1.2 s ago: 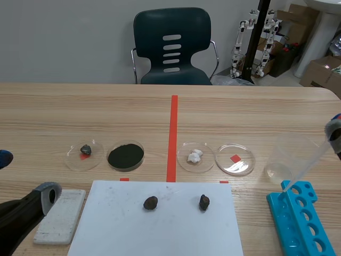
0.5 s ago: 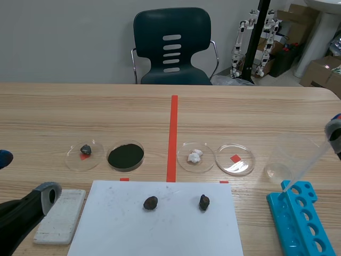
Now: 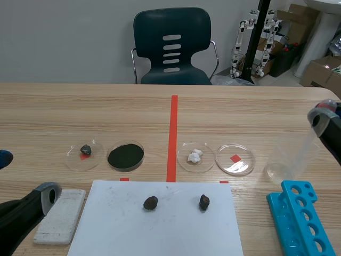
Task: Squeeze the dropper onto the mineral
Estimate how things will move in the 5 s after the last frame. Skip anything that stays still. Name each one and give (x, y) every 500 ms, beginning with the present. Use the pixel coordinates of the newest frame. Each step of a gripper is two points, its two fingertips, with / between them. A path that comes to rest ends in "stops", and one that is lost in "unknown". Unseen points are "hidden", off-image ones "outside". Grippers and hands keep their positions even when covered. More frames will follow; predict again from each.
clear plastic dropper: (313, 132) (248, 105) (217, 106) (194, 114) (196, 119) (197, 121) (197, 121) (197, 121) (197, 121) (197, 117) (200, 98)
robot's right gripper: (318, 112)/(321, 109) (253, 83)/(256, 81) (202, 86)/(204, 85) (195, 94)/(197, 92) (196, 99)/(198, 98) (196, 101)/(198, 100) (197, 101)/(198, 100) (197, 101)/(197, 100) (197, 101)/(197, 100) (197, 101)/(197, 100) (201, 78)/(202, 78)

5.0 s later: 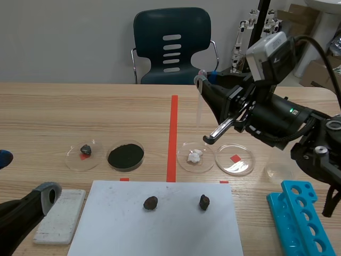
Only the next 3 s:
clear plastic dropper: (200, 98) (223, 121) (250, 147) (258, 152) (262, 153) stops
robot's right gripper: (201, 78)/(202, 78) (221, 91)/(222, 90) (254, 122)/(255, 121) (265, 130)/(266, 129) stops

